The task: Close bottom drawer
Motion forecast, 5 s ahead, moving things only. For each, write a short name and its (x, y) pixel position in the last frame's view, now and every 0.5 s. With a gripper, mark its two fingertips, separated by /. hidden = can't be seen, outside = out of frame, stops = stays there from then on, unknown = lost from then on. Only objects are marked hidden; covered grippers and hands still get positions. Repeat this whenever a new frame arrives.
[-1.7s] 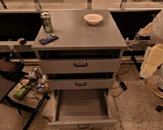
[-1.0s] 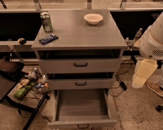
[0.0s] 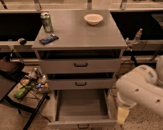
white gripper with yellow fingers: (120, 123)/(119, 98) (120, 126)/(119, 105) (119, 128)/(118, 113) (118, 129)/(118, 118) outside outside outside outside outside outside outside

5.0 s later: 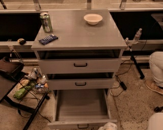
grey drawer with black handle: (82, 109) (82, 109) (82, 107) (82, 105) (82, 100) (82, 96) (81, 94) (81, 93) stops
white gripper with yellow fingers: outside (94, 129)/(96, 125) (94, 126)/(96, 122) (94, 121)/(96, 118) (93, 114)/(95, 111) (92, 106)/(93, 103) (90, 102)/(92, 99) (90, 101)/(91, 97) (90, 104)/(90, 98) (90, 107)/(90, 98) (90, 110)/(90, 98)

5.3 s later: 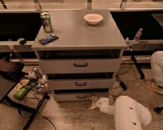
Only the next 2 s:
white gripper with yellow fingers: (90, 108)/(90, 98) (90, 104)/(91, 98) (94, 101)/(95, 98) (96, 99)/(97, 96) (97, 98)/(98, 95)

